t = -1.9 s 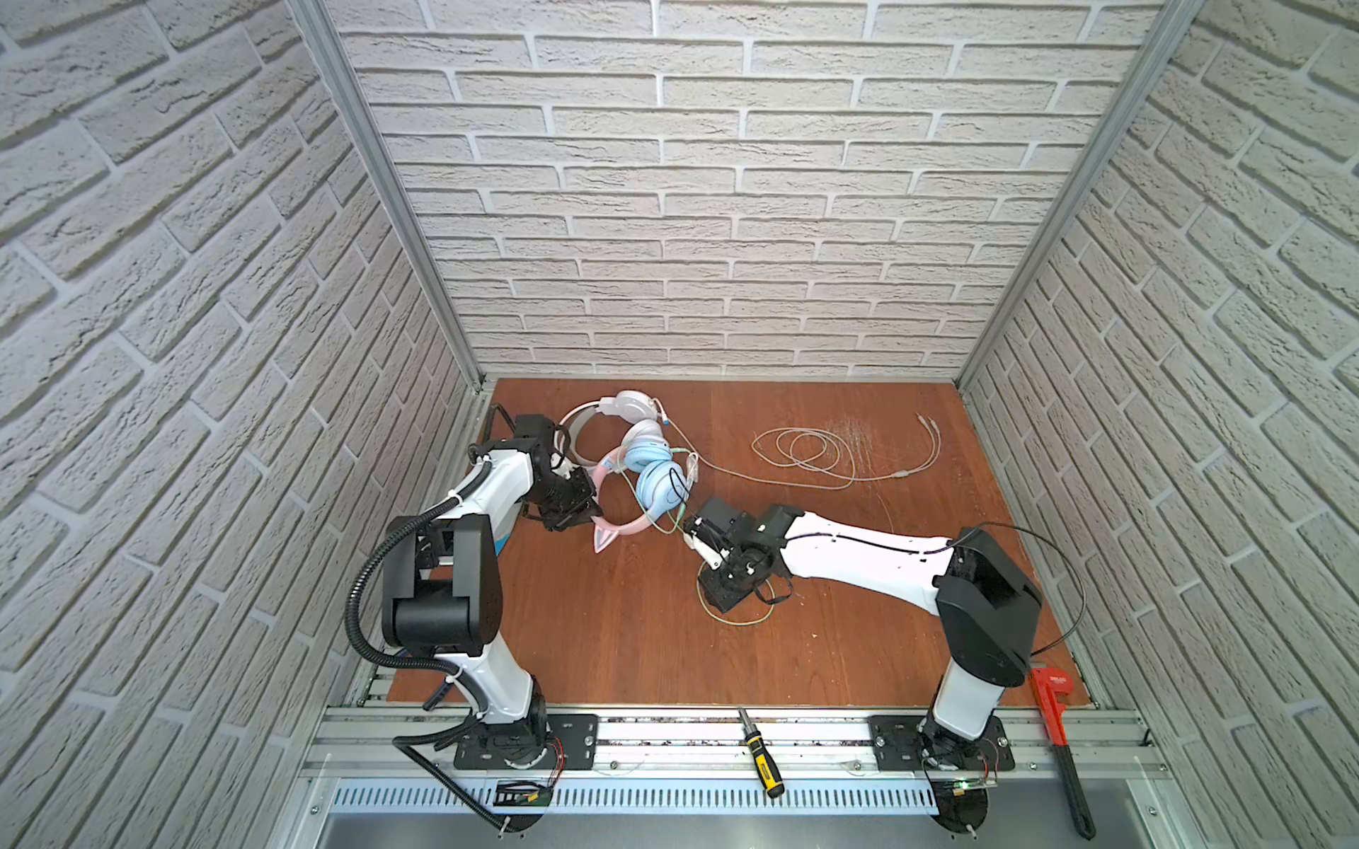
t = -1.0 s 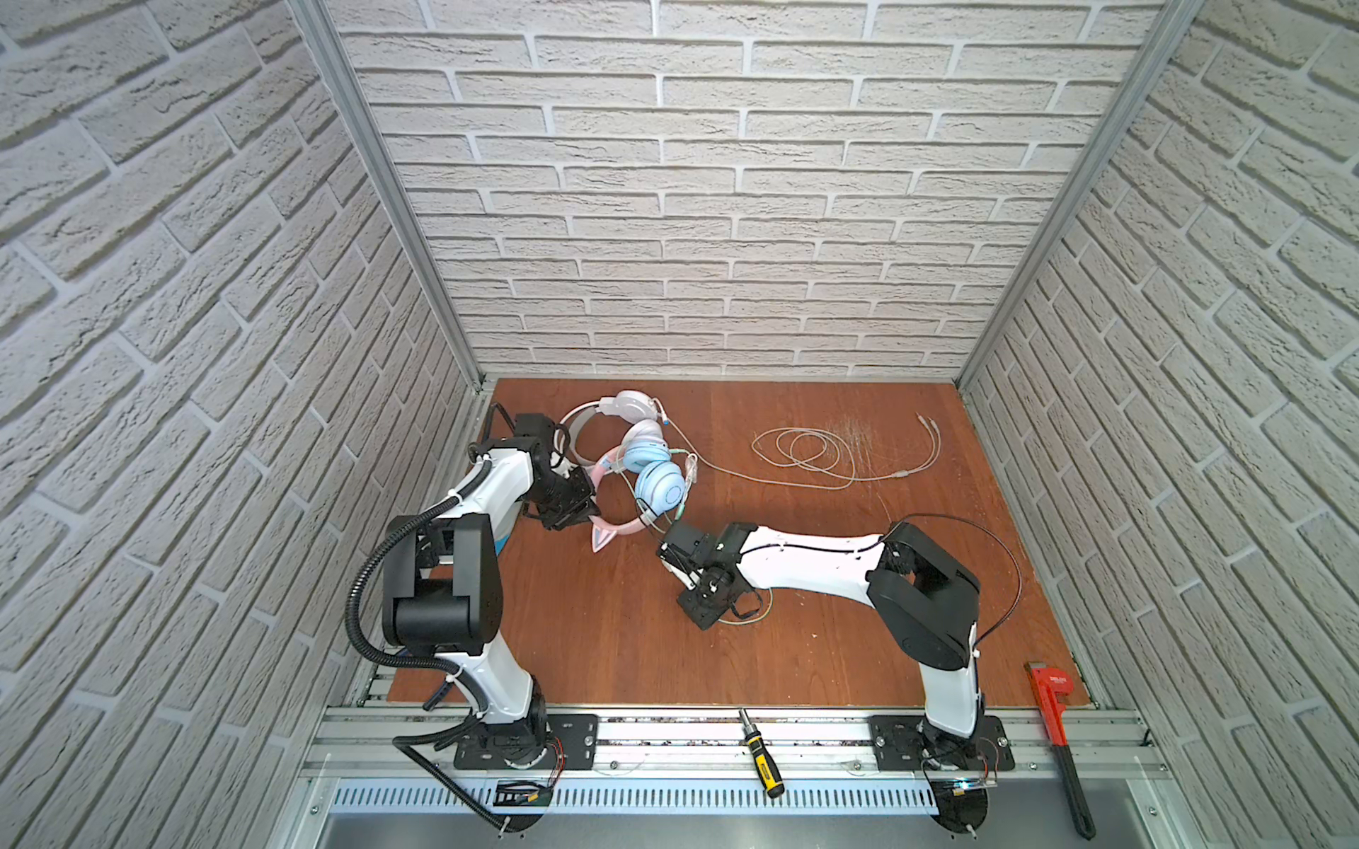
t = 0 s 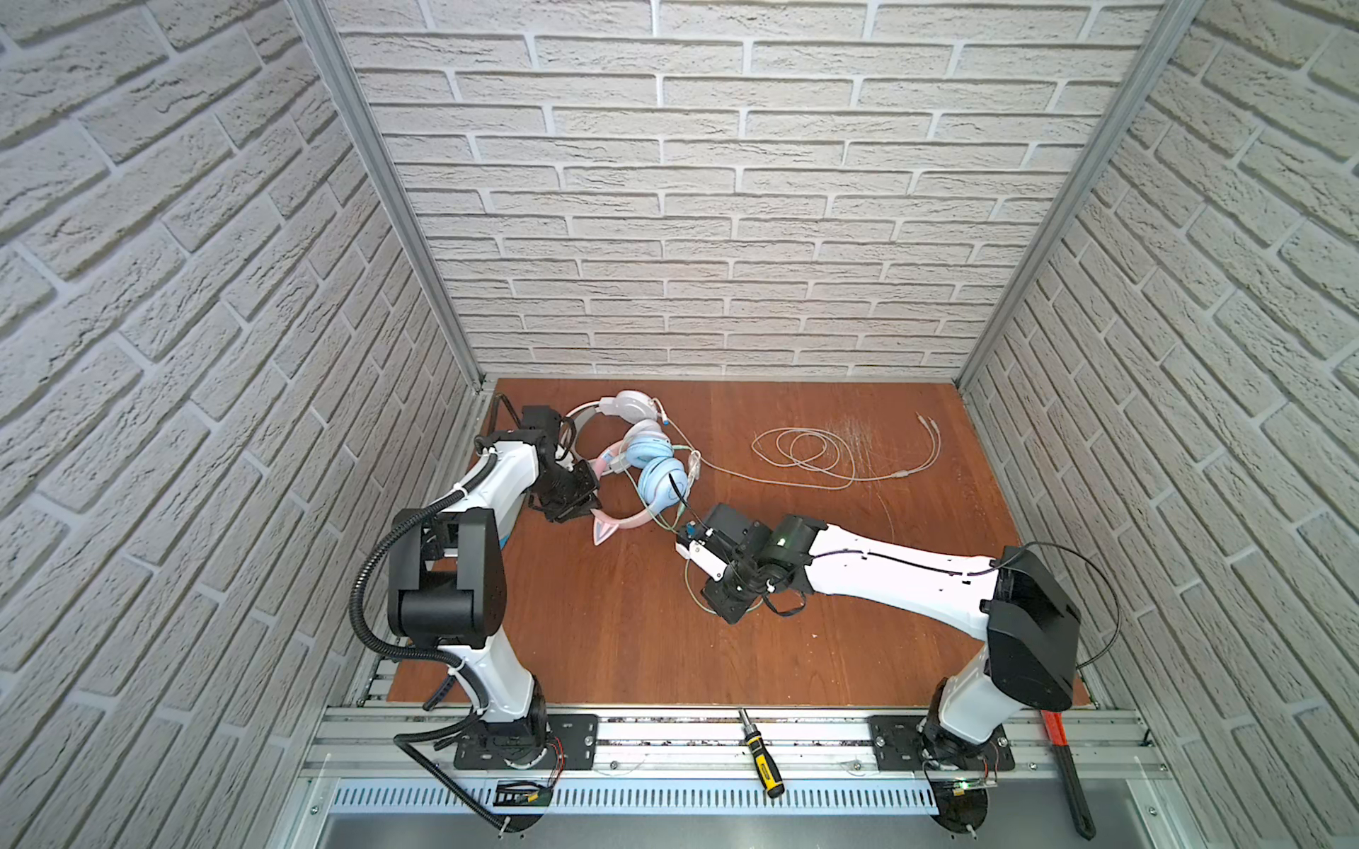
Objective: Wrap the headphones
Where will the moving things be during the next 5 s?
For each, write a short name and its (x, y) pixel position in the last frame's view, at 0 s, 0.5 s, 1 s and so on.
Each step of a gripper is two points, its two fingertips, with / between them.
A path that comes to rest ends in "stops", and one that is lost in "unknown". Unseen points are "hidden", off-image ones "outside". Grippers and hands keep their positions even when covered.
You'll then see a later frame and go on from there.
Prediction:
thin green headphone cable: (690, 550) (695, 549) (699, 548) (706, 550) (714, 550) stops
right gripper: (709, 605)/(728, 622) (698, 599)/(716, 611) (686, 593)/(704, 601) (699, 602)/(715, 612) (740, 618)/(757, 635) (727, 564)/(740, 583) (711, 562)/(725, 568) (707, 561)/(720, 567) (703, 560)/(716, 565) (708, 568)/(718, 571) (711, 574)/(719, 576)

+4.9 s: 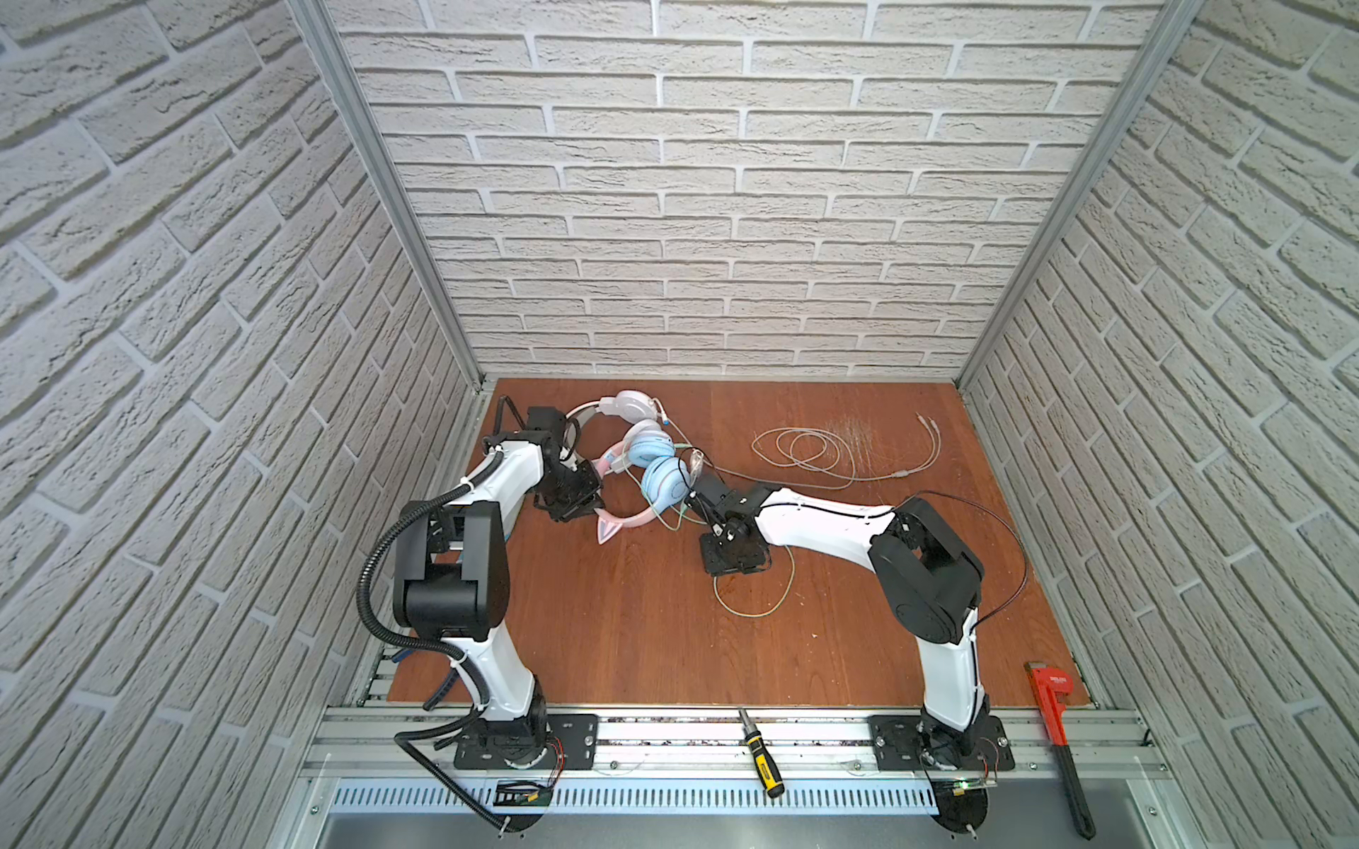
pink and blue cat-ear headphones: (648, 484) (649, 482) (659, 474) (668, 485) (681, 498) (688, 496) stops
thin green headphone cable: (720, 550) (725, 545) (726, 541) (710, 539) (703, 517) (700, 504) (699, 505) (706, 511) stops
left gripper: (601, 505)/(595, 497) (603, 505)/(596, 497) (613, 495)/(604, 487) (624, 502)/(615, 496) (635, 507)/(625, 507) (642, 502)/(631, 504) (646, 502)/(634, 504) (652, 507)/(639, 509) (656, 503)/(643, 505) (656, 501)/(643, 503) (646, 498)/(634, 500)
right gripper: (709, 573)/(718, 575) (714, 575)/(723, 577) (716, 569)/(722, 575) (684, 529)/(688, 536) (671, 457)/(674, 463) (675, 429)/(677, 435) (684, 420)/(687, 426) (701, 412)/(704, 418) (731, 424)/(733, 432) (760, 456)/(765, 465) (789, 501)/(795, 507)

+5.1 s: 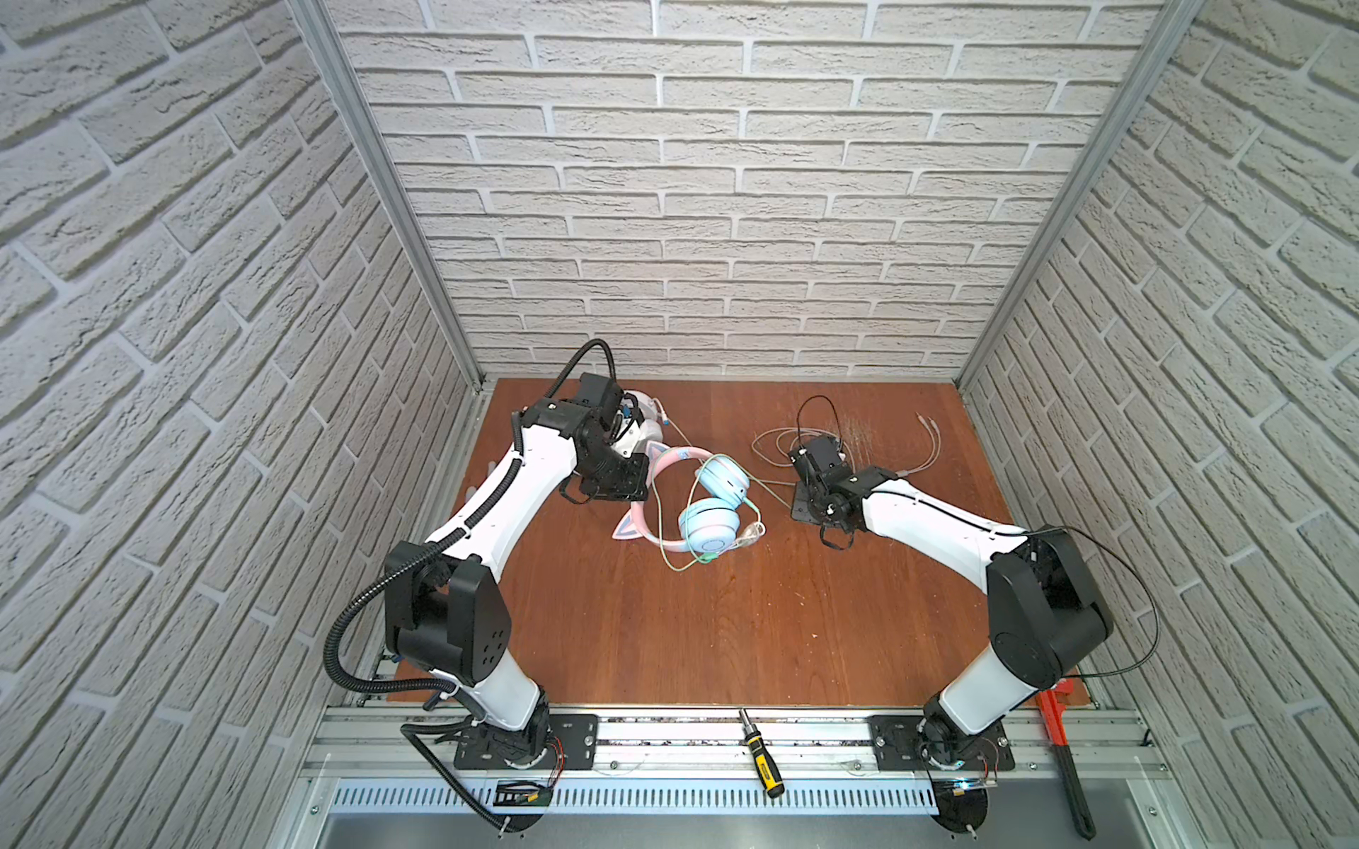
pink and blue cat-ear headphones: (688, 503) (679, 495) (679, 486) (679, 501) (683, 529) (686, 531) stops
thin green headphone cable: (713, 512) (718, 503) (718, 505) (717, 518) (716, 541) (717, 542) (717, 540) (722, 545) (723, 546) stops
right gripper: (796, 514)/(803, 518) (809, 535)/(815, 539) (815, 558)/(822, 562) (801, 536)/(813, 545) (779, 487)/(787, 501) (745, 468)/(755, 484) (717, 457)/(733, 474) (681, 461)/(692, 472) (680, 474)/(692, 484) (694, 489)/(703, 496) (707, 482)/(720, 490)

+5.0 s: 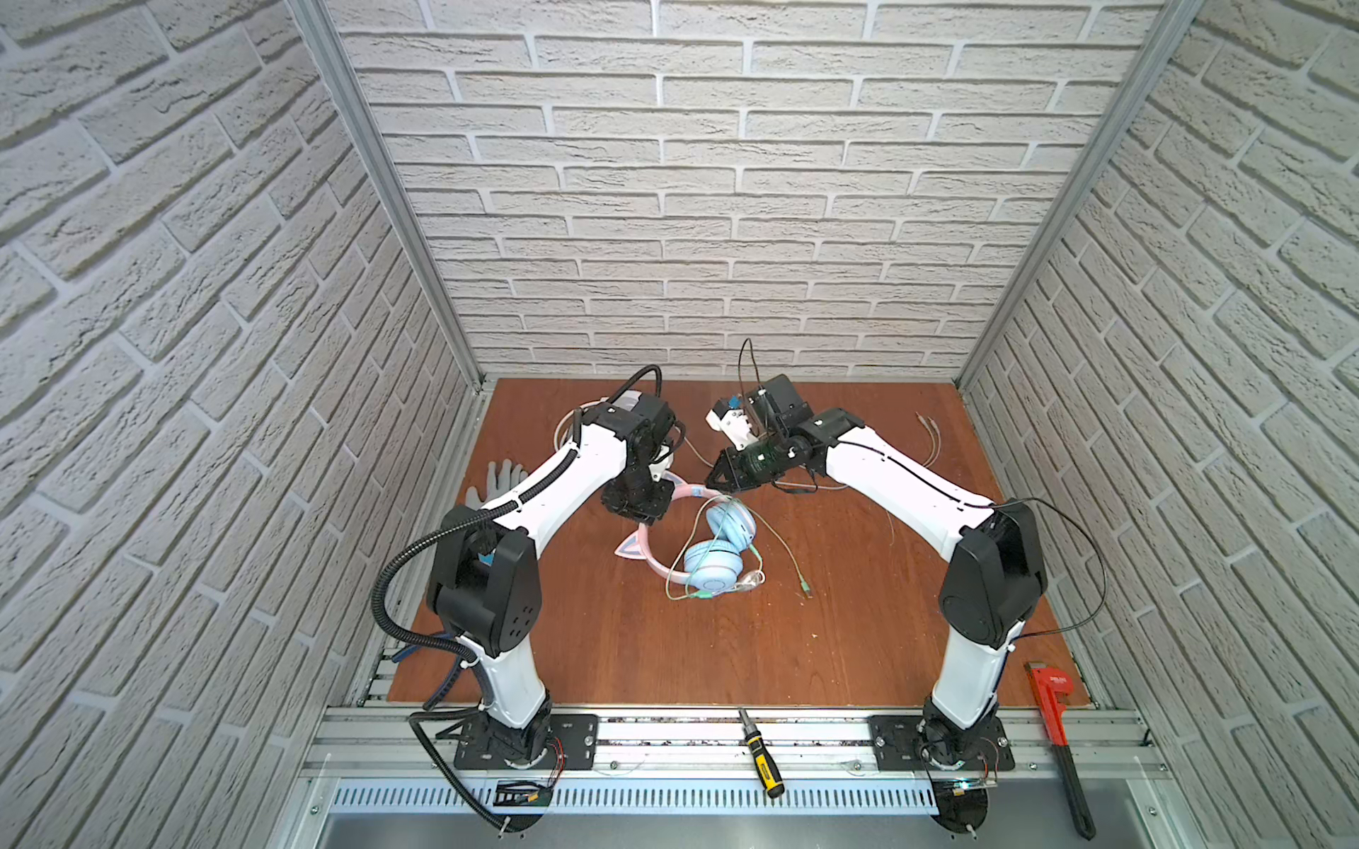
right gripper: (707, 482)/(720, 490) (730, 469)/(750, 486) (756, 518)/(781, 531) (738, 516)/(760, 527) (720, 515)/(739, 524) (710, 513)/(727, 521) (716, 507)/(728, 514) (719, 495)/(733, 505) (726, 485)/(743, 498) (741, 497)/(757, 510) (758, 541)/(770, 553)

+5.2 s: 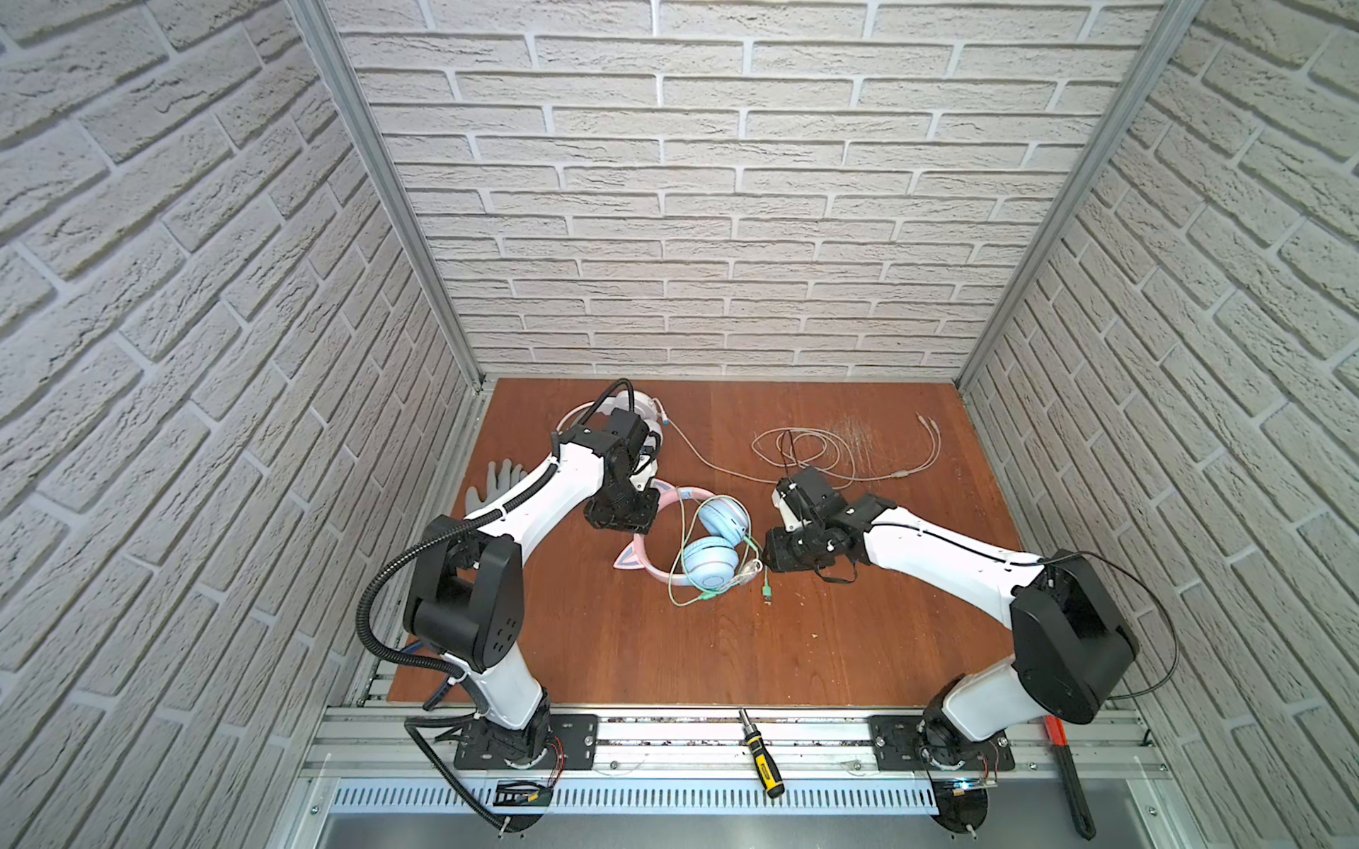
pink and blue cat-ear headphones: (690, 539) (690, 539) (688, 537) (686, 526) (683, 513) (680, 505) (682, 509) (689, 518) (690, 525) stops
thin green headphone cable: (720, 552) (720, 550) (718, 550) (714, 543) (710, 534) (705, 531) (701, 535) (699, 533) (699, 533) (688, 545) (674, 558)
right gripper: (764, 558)/(775, 571) (764, 588)/(777, 594) (757, 593)/(768, 598) (757, 605)/(767, 611) (759, 618)/(768, 626) (759, 627)/(767, 635) (742, 618)/(750, 626) (716, 584)/(725, 591) (715, 545)/(728, 555) (726, 523)/(746, 540) (719, 538)/(744, 559)

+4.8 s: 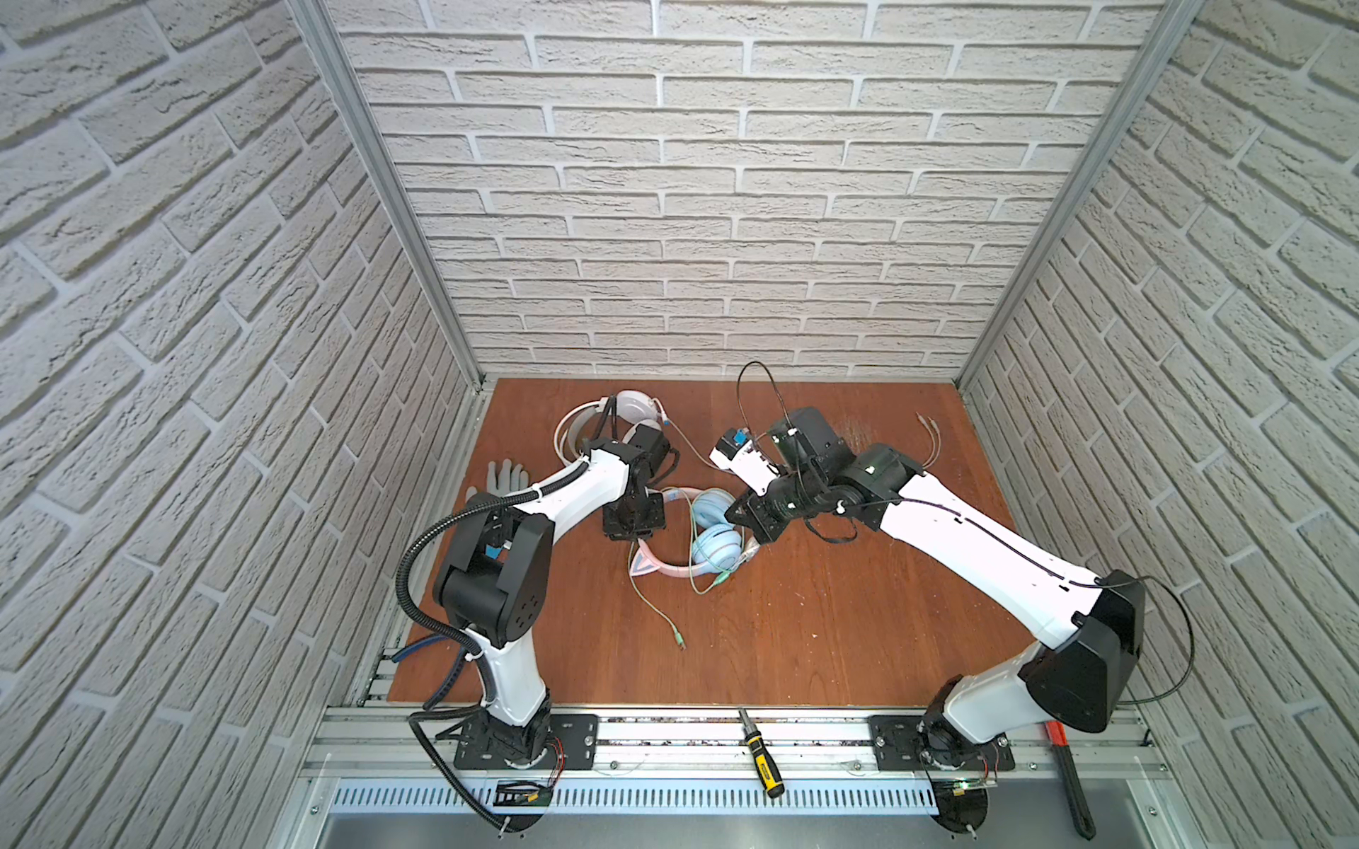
thin green headphone cable: (673, 558) (674, 557) (675, 556) (677, 554) (677, 554) (680, 553) (692, 549) (699, 548) (707, 545) (703, 548) (699, 535)
right gripper: (728, 516)/(754, 537) (706, 572)/(728, 592) (684, 628)/(703, 647) (671, 627)/(689, 644) (671, 633)/(686, 647) (680, 636)/(693, 648) (715, 641)/(727, 652) (741, 645)/(754, 656) (754, 641)/(764, 652) (754, 637)/(764, 647) (747, 649)/(760, 660)

